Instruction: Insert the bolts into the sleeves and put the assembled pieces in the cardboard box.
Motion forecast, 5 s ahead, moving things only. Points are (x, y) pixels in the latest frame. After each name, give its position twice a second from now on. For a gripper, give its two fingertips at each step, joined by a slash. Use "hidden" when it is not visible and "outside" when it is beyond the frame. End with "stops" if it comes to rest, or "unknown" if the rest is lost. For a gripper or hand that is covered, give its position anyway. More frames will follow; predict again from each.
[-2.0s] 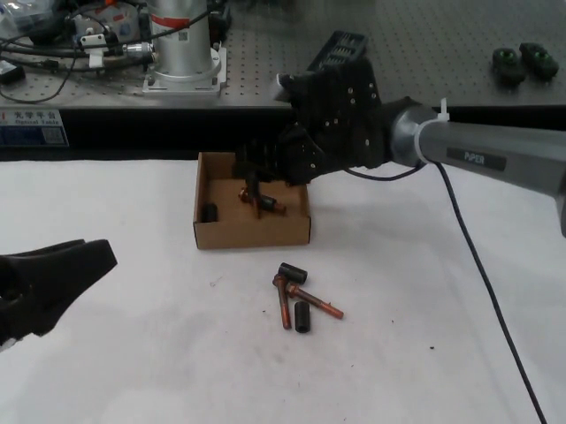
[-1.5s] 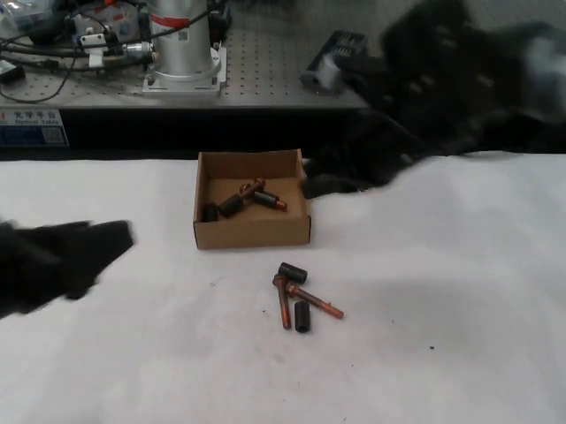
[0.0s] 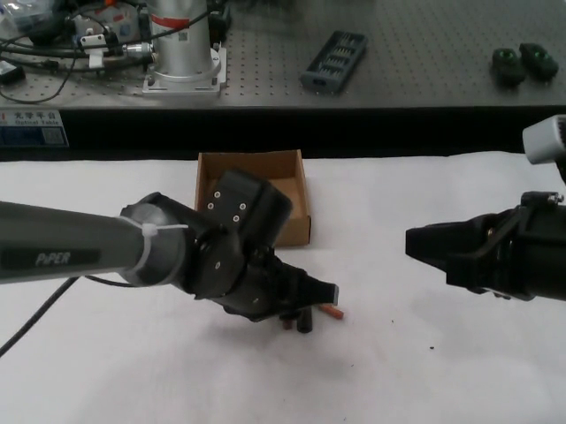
copper bolt: (283, 301) (283, 301) (282, 301) (279, 301) (259, 285) (189, 229) (62, 229) (0, 218) stops
black sleeve: (304, 317) (305, 317) (298, 321) (288, 327) (287, 328) (287, 328) (287, 328) (287, 328) (284, 327) (274, 322) (270, 324)
copper bolt: (314, 301) (314, 301) (308, 304) (301, 311) (302, 320) stops
robot's left gripper: (268, 305)/(297, 307) (266, 292)/(286, 293) (274, 305)/(293, 304) (280, 306)/(287, 306) (267, 278)/(274, 279) (190, 217)/(198, 216) (54, 228)/(63, 225) outside stops
robot's right gripper: (417, 236)/(431, 234) (415, 245)/(429, 243) (411, 248)/(425, 246) (411, 248)/(425, 246) (414, 248)/(428, 246) (368, 300)/(383, 301) (283, 297)/(301, 301) (280, 320)/(304, 334) (267, 316)/(287, 331) (273, 310)/(285, 319) (260, 320)/(272, 329)

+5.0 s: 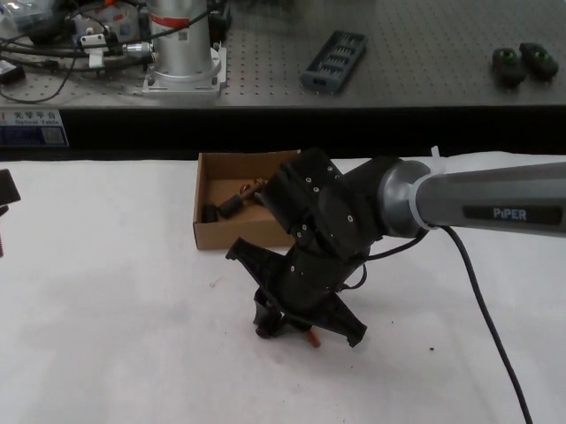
copper bolt: (0, 218) hidden (71, 156) (140, 184) (228, 218) (315, 252) (324, 261) (328, 267) (326, 272) (323, 289) (312, 254)
black sleeve: (270, 324) (279, 344) hidden hidden hidden (328, 335) (326, 329) (324, 323) (323, 317) (323, 311) (313, 245)
robot's left gripper: outside outside (22, 200)/(31, 196) (170, 193)/(177, 193) (271, 229)/(277, 229) (312, 247)/(317, 248) (326, 260)/(330, 262) (331, 263)/(335, 265) (332, 251)/(337, 254) (322, 272)/(328, 277) (248, 246)/(276, 263)
robot's right gripper: (260, 320)/(272, 329) (273, 344)/(282, 347) (306, 303)/(314, 299) (324, 288)/(329, 285) (330, 339)/(333, 333) (328, 339)/(331, 333) (325, 331)/(326, 325) (325, 323)/(326, 317) (328, 300)/(329, 294) (327, 305)/(328, 299) (328, 265)/(330, 261)

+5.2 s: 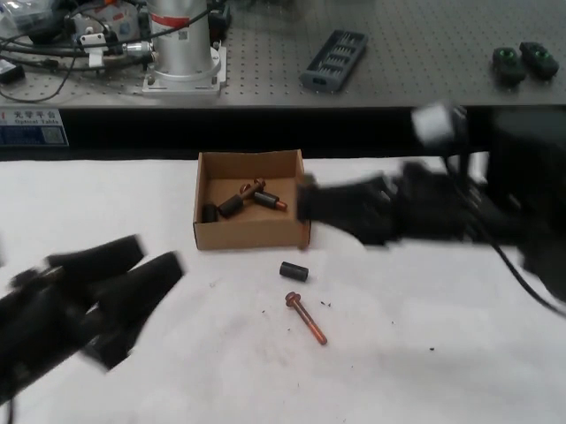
copper bolt: (305, 212) (268, 170) (257, 187) (248, 201) stops
black sleeve: (306, 203) (268, 162) (261, 189) (256, 211) (256, 211) (256, 211) (256, 211) hidden hidden (256, 211) (256, 211)
copper bolt: (306, 318) (306, 318) (306, 318) (306, 318) (307, 318) (310, 317) (298, 325) (280, 335) (270, 337) (264, 337) (264, 337)
robot's left gripper: (165, 248)/(194, 260) (97, 299)/(125, 306) (92, 296)/(117, 304) (98, 268)/(123, 274) (101, 263)/(127, 269) (93, 251)/(117, 257) (85, 245)/(107, 250) (80, 202)/(100, 202) (90, 228)/(111, 224) (73, 251)/(101, 244) (75, 326)/(103, 309)
robot's right gripper: (293, 179)/(297, 177) (260, 163)/(266, 163) (259, 177)/(282, 179) (303, 258)/(326, 250) (288, 309)/(310, 296) (305, 304)/(316, 297) (295, 324)/(306, 316) (225, 327)/(241, 329) (276, 284)/(290, 280) (314, 274)/(327, 258) (287, 266)/(298, 250)

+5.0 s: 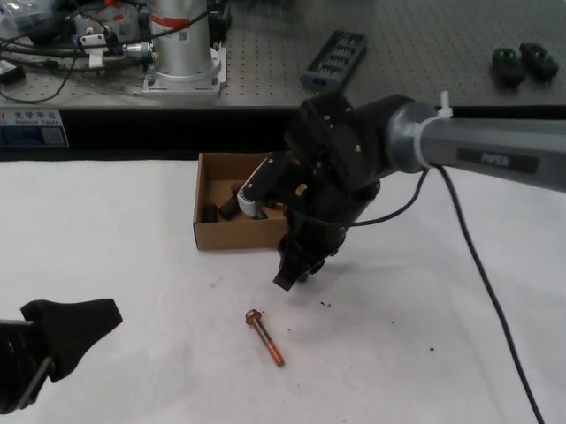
copper bolt: (264, 337) (264, 337) (264, 337) (264, 337) (264, 337) (264, 337) (264, 337) (256, 341) (249, 344) (224, 276) (226, 232)
black sleeve: (294, 271) (301, 271) (309, 271) (345, 256) (419, 224) (461, 225) (466, 277) (514, 244) (553, 217) (464, 270) (359, 278)
robot's left gripper: (75, 326)/(103, 309) (84, 341)/(111, 325) (89, 344)/(115, 327) (78, 329)/(100, 311) (241, 334)/(265, 316) (236, 359)/(264, 345) (247, 351)/(273, 338) (247, 354)/(267, 344) (245, 355)/(252, 351) (214, 322)/(222, 321) (221, 214)/(228, 212)
robot's right gripper: (287, 266)/(298, 250) (296, 281)/(304, 267) (312, 281)/(316, 271) (334, 254)/(339, 249) (421, 232)/(430, 230) (463, 230)/(472, 228) (467, 286)/(477, 284) (517, 251)/(527, 248) (556, 228)/outside (491, 283)/(501, 280) (360, 294)/(365, 291)

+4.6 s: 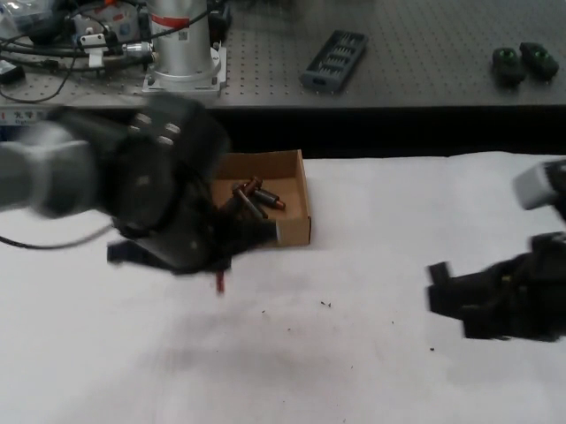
copper bolt: (218, 260) (228, 225) (247, 206) (251, 205) (250, 209) (247, 215) (252, 196) (272, 213) (263, 216) (260, 210) (263, 214)
black sleeve: (441, 283) (339, 276) (300, 307) (289, 304) (284, 292) (287, 277) (289, 266) (289, 267) (295, 265) (293, 266) (291, 268)
robot's left gripper: (212, 289)/(219, 288) (223, 228)/(229, 226) (243, 199)/(248, 199) (259, 214)/(263, 216) (264, 214)/(267, 215) (250, 227)/(254, 228) (252, 196)/(255, 197) (276, 216)/(279, 217) (269, 216)/(272, 217) (267, 226)/(270, 226) (265, 216)/(268, 217)
robot's right gripper: (464, 290)/(473, 287) (341, 286)/(345, 282) (299, 323)/(301, 318) (283, 329)/(285, 322) (275, 307)/(277, 300) (290, 284)/(293, 278) stops

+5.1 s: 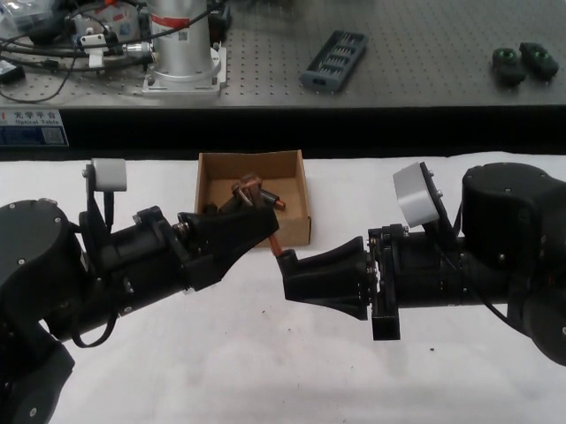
black sleeve: (291, 269) (286, 274) (281, 278) (285, 279) (285, 277) (287, 274) (288, 271) (290, 269) (289, 270) stops
robot's left gripper: (267, 222)/(271, 222) (268, 224)/(272, 225) (273, 231)/(276, 232) (272, 222)/(275, 222) (273, 225)/(276, 225) (274, 226)/(277, 226) (271, 216)/(274, 217) (268, 222)/(271, 222) (268, 224)/(271, 224) (272, 227)/(275, 228) (276, 234)/(279, 235)
robot's right gripper: (291, 282)/(293, 276) (284, 289)/(285, 283) (282, 292)/(283, 286) (285, 294)/(286, 288) (285, 292)/(286, 286) (285, 290)/(286, 284) (286, 295)/(287, 288) (290, 283)/(291, 277) (290, 284)/(291, 278) (287, 286)/(288, 280) (284, 275)/(285, 269)

